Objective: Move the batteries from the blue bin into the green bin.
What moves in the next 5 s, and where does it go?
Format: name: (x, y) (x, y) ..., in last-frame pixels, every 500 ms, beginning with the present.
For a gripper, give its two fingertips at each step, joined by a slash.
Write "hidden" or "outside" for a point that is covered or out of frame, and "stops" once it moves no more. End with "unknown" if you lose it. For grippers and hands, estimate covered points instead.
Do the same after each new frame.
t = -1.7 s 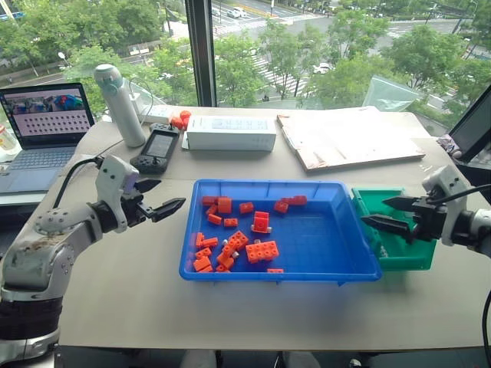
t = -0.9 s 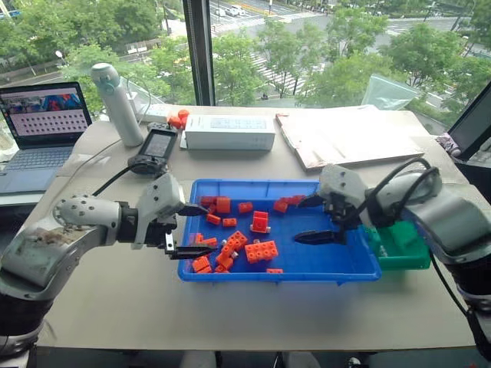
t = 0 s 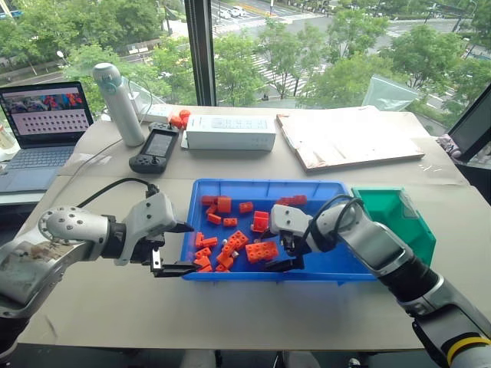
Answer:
gray battery: (258, 247) (258, 247) (258, 247) (258, 247) (258, 247) hidden (310, 248) (302, 248) (288, 247) (277, 245) (274, 244)
gray battery: (261, 229) (261, 229) (261, 229) hidden hidden (259, 219) stops
large orange brick: (262, 251) (277, 234) (292, 216) (296, 211) (296, 210) hidden (296, 210) (296, 210) (296, 210) (296, 210) hidden
left gripper: (195, 230)/(201, 266) (196, 228)/(203, 264) (197, 226)/(205, 263) (192, 224)/(200, 261) (191, 223)/(199, 260) (200, 221)/(209, 258) (208, 220)/(217, 257) (208, 223)/(216, 260) (205, 225)/(212, 262) stops
right gripper: (259, 237)/(264, 267) (270, 222)/(271, 253) (281, 208)/(279, 239) (262, 223)/(261, 255) (258, 235)/(257, 255) (281, 227)/(278, 237) (305, 218)/(302, 236) (308, 231)/(308, 258) (291, 232)/(292, 259) (277, 229)/(278, 260) (269, 230)/(271, 258)

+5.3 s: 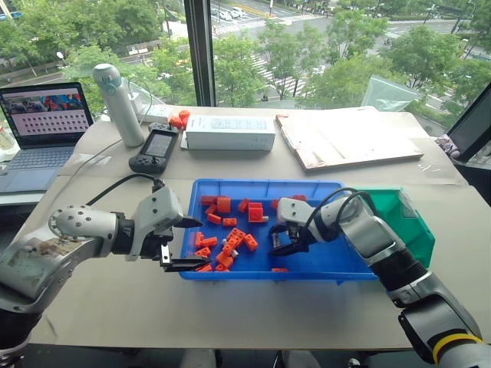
gray battery: (275, 241) (383, 196) hidden hidden hidden (382, 248) (382, 248) hidden hidden (382, 248) (382, 248)
gray battery: (259, 219) (259, 219) (259, 219) (259, 219) (258, 218) (259, 213) (259, 213) (257, 215) (274, 207) (335, 194) (386, 203)
square orange brick: (256, 212) (256, 212) (256, 212) (256, 212) (255, 211) (302, 199) (317, 216) (321, 217) stops
left gripper: (203, 225)/(210, 261) (234, 198)/(244, 235) (266, 169)/(276, 205) (208, 189)/(219, 221) (199, 201)/(211, 238) (211, 199)/(222, 234) (209, 200)/(219, 236) (197, 204)/(208, 241) (203, 206)/(213, 242) (224, 204)/(231, 239) (222, 200)/(229, 234)
right gripper: (269, 231)/(270, 252) (376, 187)/(368, 208) (392, 202)/(379, 229) (269, 198)/(265, 229) (252, 204)/(251, 224) (298, 193)/(295, 208) (290, 202)/(282, 224) (253, 205)/(248, 227) (273, 201)/(269, 212) (336, 190)/(330, 199) (342, 199)/(336, 213)

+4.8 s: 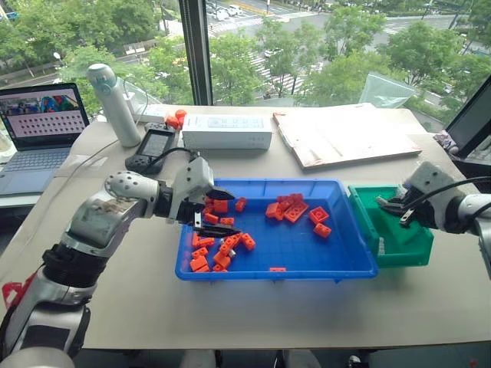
gray battery: (386, 203) hidden hidden hidden hidden hidden hidden (391, 245) (392, 245) (396, 243) (400, 243)
gray battery: (230, 248) (230, 248) (236, 242) (242, 237) (252, 229) (251, 231) (250, 233) (303, 203) (371, 209) (387, 236) (390, 238)
narrow orange brick: (251, 242) (251, 242) (255, 243) (259, 243) (265, 246) (269, 247) (272, 248) (276, 248) stops
square orange brick: (236, 237) (236, 237) (242, 226) (248, 214) (252, 208) stops
small orange brick: (229, 246) (229, 246) (239, 237) (249, 227) (259, 215) hidden hidden (264, 214) stops
left gripper: (235, 197)/(242, 231) (204, 204)/(211, 238) (198, 210)/(206, 245) (193, 217)/(202, 252) (192, 221)/(200, 256) (193, 221)/(200, 256) (194, 221)/(201, 257) (208, 203)/(217, 239) (231, 155)/(245, 190) (219, 143)/(238, 175) (191, 149)/(209, 175)
right gripper: (387, 200)/(381, 208) (276, 198)/(269, 221) (268, 203)/(262, 223) (260, 209)/(254, 226) (256, 209)/(250, 222) (253, 217)/(246, 228) (250, 225)/(243, 233) (301, 198)/(295, 206) (374, 194)/(366, 202) (406, 179)/(388, 193) (410, 161)/(386, 186)

